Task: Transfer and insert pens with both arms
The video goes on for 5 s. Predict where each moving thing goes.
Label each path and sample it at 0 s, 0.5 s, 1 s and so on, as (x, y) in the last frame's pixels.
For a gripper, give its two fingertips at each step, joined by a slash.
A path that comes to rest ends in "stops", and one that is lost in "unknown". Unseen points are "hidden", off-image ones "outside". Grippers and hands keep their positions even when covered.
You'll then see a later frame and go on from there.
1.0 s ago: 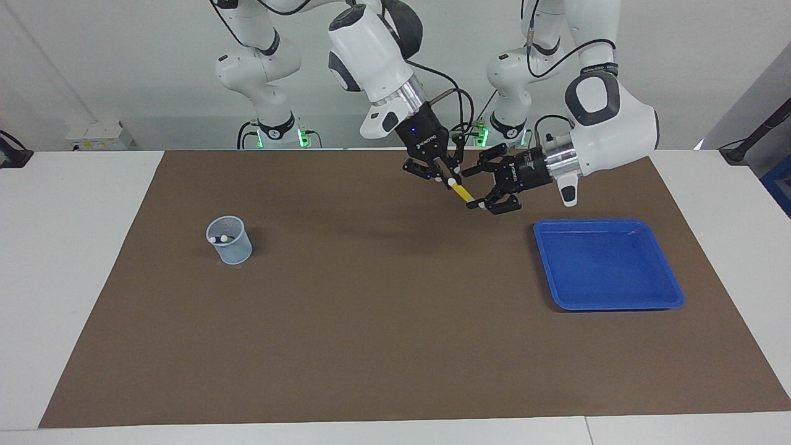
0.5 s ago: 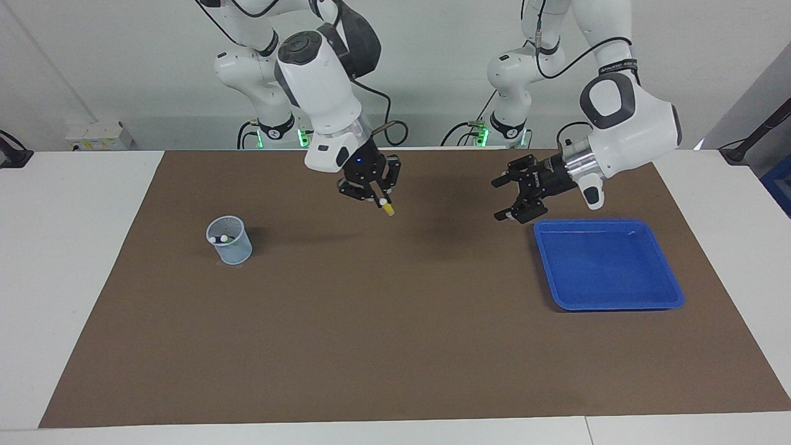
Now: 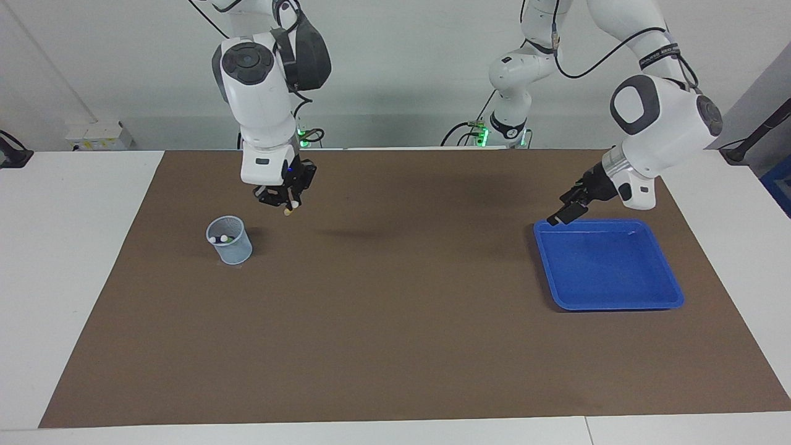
yellow pen: (288, 206) (233, 227) stops
robot's left gripper: (555, 222)/(566, 202) (625, 213)/(655, 201) (634, 198)/(672, 188) (631, 151)/(672, 144) (622, 131)/(665, 126) (612, 141)/(653, 136) (610, 152)/(651, 148) (599, 154)/(637, 152) (595, 156)/(632, 154) (591, 159)/(629, 158) (592, 162)/(629, 160)
robot's right gripper: (290, 208)/(296, 204) (235, 225)/(241, 220) (240, 225)/(246, 220) (226, 215)/(253, 193) (231, 161)/(271, 142) (235, 160)/(276, 144) (198, 176)/(243, 169) (198, 177)/(242, 171) (195, 177)/(239, 171) (196, 176)/(240, 170) (171, 168)/(217, 166)

